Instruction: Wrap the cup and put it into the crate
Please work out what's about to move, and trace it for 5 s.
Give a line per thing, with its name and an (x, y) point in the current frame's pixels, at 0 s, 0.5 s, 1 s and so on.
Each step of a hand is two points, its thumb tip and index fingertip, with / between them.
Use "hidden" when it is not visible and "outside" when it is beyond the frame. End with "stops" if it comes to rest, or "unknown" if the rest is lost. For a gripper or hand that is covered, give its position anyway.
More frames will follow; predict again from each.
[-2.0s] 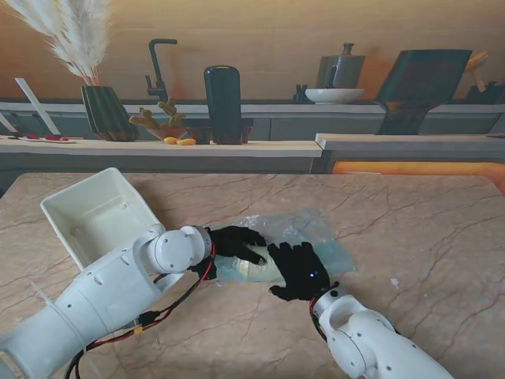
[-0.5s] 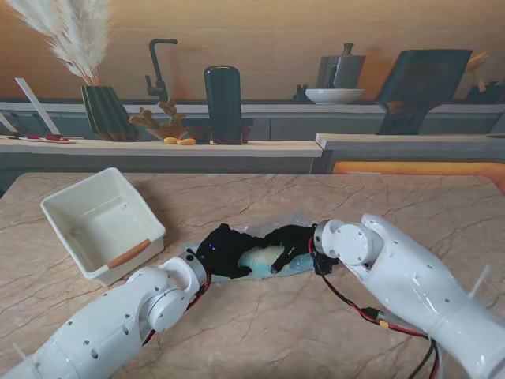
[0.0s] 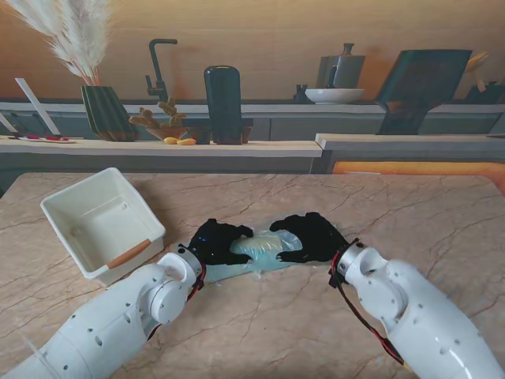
pale cream cup: (257, 247) (252, 250) (246, 253) (249, 255) (253, 257) (249, 257) (244, 262) (245, 263) (247, 263) (246, 264) (243, 265)
blue bubble wrap sheet: (257, 249) (252, 251) (248, 254) (250, 257) (253, 261) (253, 260) (254, 263) (251, 264) (248, 264) (250, 264) (252, 264)
left: (250, 260)/(252, 234) (249, 251)/(246, 229) (247, 243)/(239, 224) (249, 254)/(246, 232) (252, 271)/(256, 242) (254, 263)/(254, 239) (253, 255)/(252, 240) (253, 263)/(255, 243) (252, 274)/(258, 246) (252, 271)/(256, 244) (252, 265)/(253, 242)
right: (278, 257)/(271, 228) (270, 261)/(260, 230) (263, 266)/(250, 233) (263, 265)/(255, 236) (265, 265)/(262, 239) (269, 250)/(268, 220) (268, 270)/(262, 235) (268, 274)/(259, 242) (269, 273)/(258, 244) (266, 269)/(258, 238) (262, 265)/(259, 232)

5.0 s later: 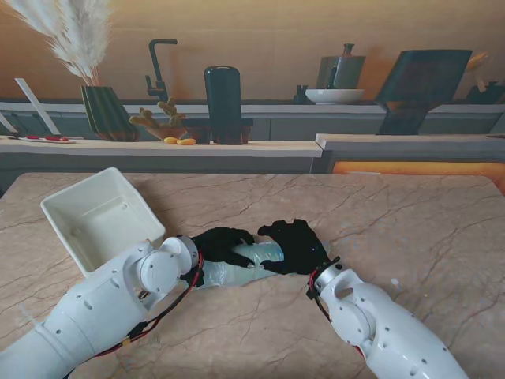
pale cream cup: (243, 265) (244, 265) (245, 264) (249, 263) (254, 262) (257, 262) (253, 259) (249, 255) (239, 254) (226, 223) (168, 189)
blue bubble wrap sheet: (252, 264) (249, 265) (243, 265) (243, 262) (249, 259) (253, 256) (251, 254) (248, 252) (242, 249) (234, 218) (181, 182)
left: (252, 265)/(253, 242) (251, 266)/(253, 243) (254, 273)/(255, 245) (258, 281)/(260, 247) (259, 281)/(264, 247) (261, 282)/(268, 247) (259, 280)/(267, 242) (257, 278)/(267, 238) (244, 277)/(258, 236) (234, 246)/(247, 203) (185, 213)/(188, 166)
right: (262, 265)/(259, 231) (263, 278)/(256, 242) (263, 280)/(252, 242) (266, 279)/(254, 243) (271, 274)/(260, 246) (275, 267)/(267, 245) (277, 260)/(276, 234) (280, 253)/(286, 223) (287, 249)/(294, 223) (300, 249)/(310, 223) (304, 248)/(314, 224)

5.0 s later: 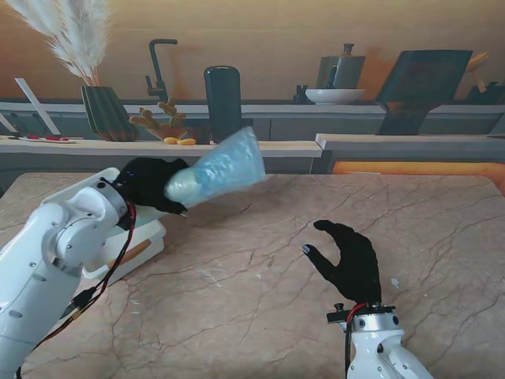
pale cream cup: (168, 189) (118, 189) (110, 201) (114, 212) (113, 224) (112, 231) (110, 233) (108, 234) stops
blue bubble wrap sheet: (181, 182) (120, 181) (112, 195) (116, 206) (118, 215) (117, 220) stops
left: (185, 213)/(188, 166) (136, 212)/(133, 168) (127, 223)/(125, 182) (128, 234)/(130, 193) (125, 243)/(134, 206) (122, 248)/(134, 213) (123, 246)/(132, 211) (124, 242)/(132, 207) (124, 239)/(133, 206) (122, 239)/(135, 206) (156, 221)/(162, 185)

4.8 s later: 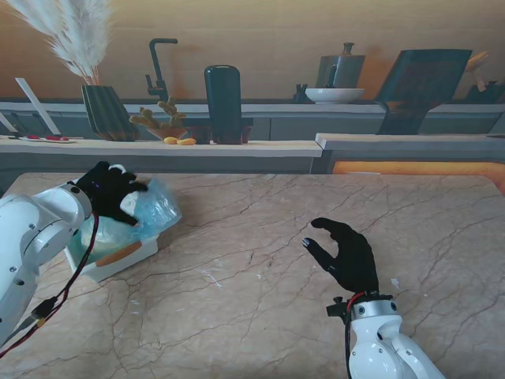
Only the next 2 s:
left: (138, 224)/(148, 188) (183, 215)/(183, 179) (197, 238)/(197, 201) (202, 259)/(205, 224) (199, 255)/(202, 229)
right: (304, 241)/(312, 223) (298, 243)/(305, 220) (294, 249)/(296, 215) (283, 255)/(278, 218) (279, 250)/(270, 223)

